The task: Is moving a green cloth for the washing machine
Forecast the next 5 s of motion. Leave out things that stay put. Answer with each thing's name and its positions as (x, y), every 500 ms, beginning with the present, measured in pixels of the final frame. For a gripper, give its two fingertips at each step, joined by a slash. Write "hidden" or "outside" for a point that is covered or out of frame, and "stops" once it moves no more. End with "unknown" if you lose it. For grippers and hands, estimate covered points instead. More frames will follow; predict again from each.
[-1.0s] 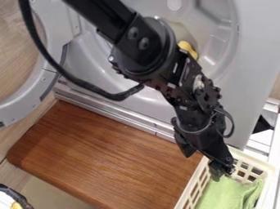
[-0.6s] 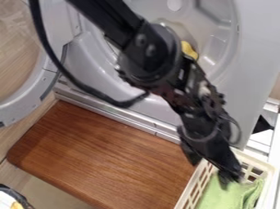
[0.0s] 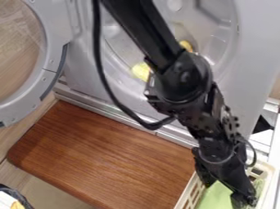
green cloth: (228, 199) (229, 199) (229, 199) (228, 199) (223, 195) (224, 181) (199, 146) (162, 123) (130, 123) (129, 132) (129, 141)
white plastic laundry basket: (225, 187) (225, 187) (227, 187) (225, 185) (218, 182) (220, 183) stops
black robot gripper: (208, 186)/(237, 207) (215, 197)/(241, 207) (220, 203)/(238, 207) (220, 207)/(229, 207) (220, 206)/(227, 207) (217, 172)/(223, 174) (187, 133)/(193, 134) (149, 108)/(154, 108) (120, 113)/(126, 112) (115, 124)/(126, 124) (109, 135)/(127, 137)

